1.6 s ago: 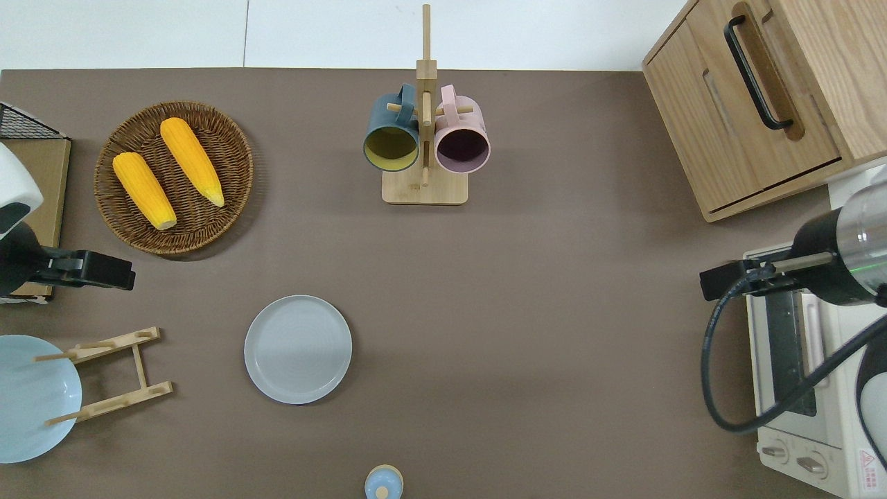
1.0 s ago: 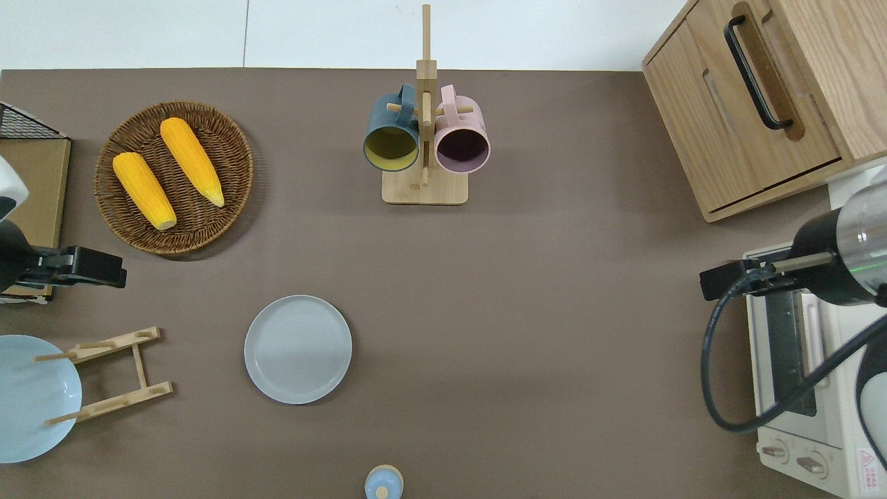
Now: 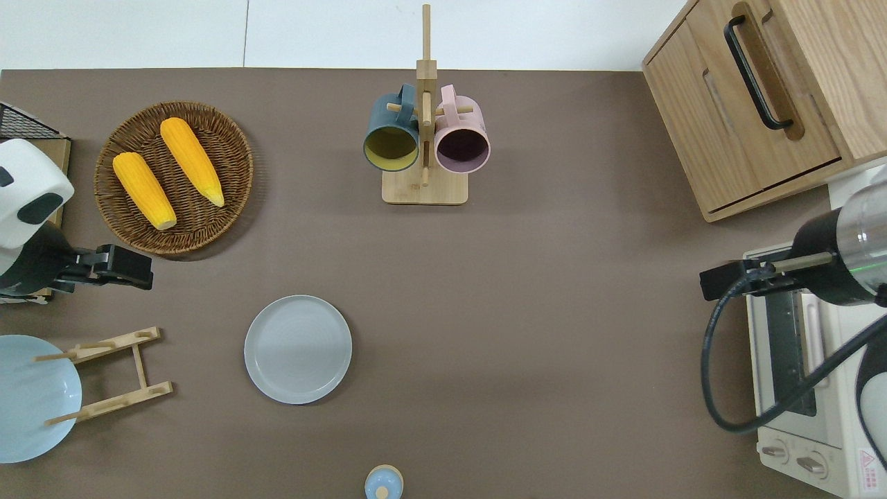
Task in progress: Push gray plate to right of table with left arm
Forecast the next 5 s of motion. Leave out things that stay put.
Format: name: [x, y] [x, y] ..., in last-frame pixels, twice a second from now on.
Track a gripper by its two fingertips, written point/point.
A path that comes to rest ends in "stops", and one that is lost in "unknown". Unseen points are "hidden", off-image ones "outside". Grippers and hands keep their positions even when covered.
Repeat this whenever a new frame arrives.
robot's left gripper: [148, 282]/[75, 286] [171, 284]/[104, 289] [189, 297]/[123, 301] [196, 303]/[131, 306] [230, 302]/[170, 305] [243, 317]/[187, 321] [256, 335]/[203, 338] [266, 340]/[215, 342] [274, 343]/[226, 347] [280, 343]/[235, 346] [268, 343]/[252, 345]

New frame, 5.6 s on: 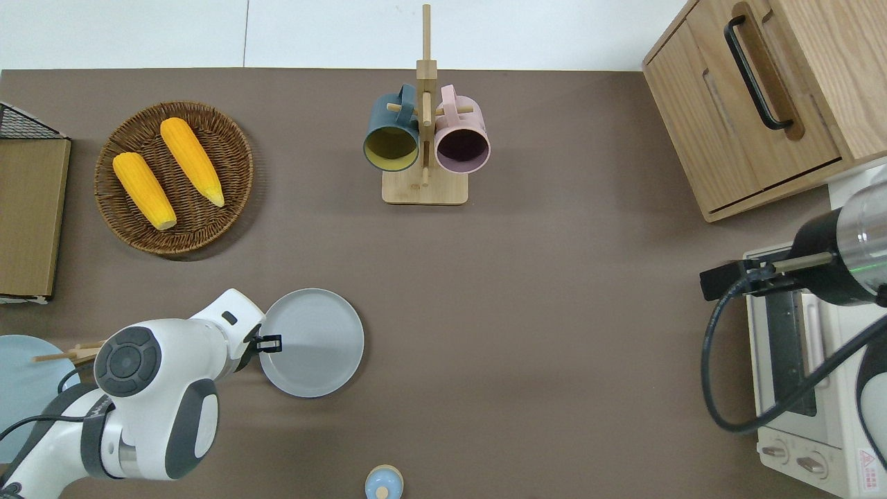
gray plate: [310, 342] [352, 341] [395, 343] [442, 340] [484, 337] [523, 333] [548, 333] [556, 331] stops
robot's left gripper: [264, 344]/[262, 344] [302, 349]/[300, 349] [347, 359]/[346, 359] [400, 364]/[399, 364] [442, 365]/[441, 366] [486, 363]/[485, 364] [515, 369]/[514, 370] [527, 360]/[517, 371] [536, 344]/[503, 380] [508, 318]/[469, 353] [451, 304]/[399, 329]

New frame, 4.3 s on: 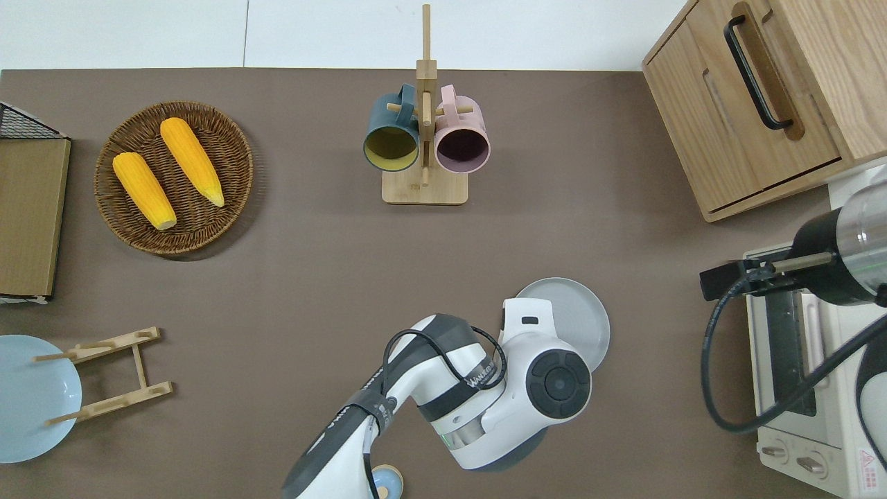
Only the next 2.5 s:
robot's left gripper: [524, 335]/[489, 370] [484, 309]/[440, 340] [396, 295]/[336, 311] [279, 285]/[210, 289] [156, 279]/[84, 279] [146, 267]/[74, 270]

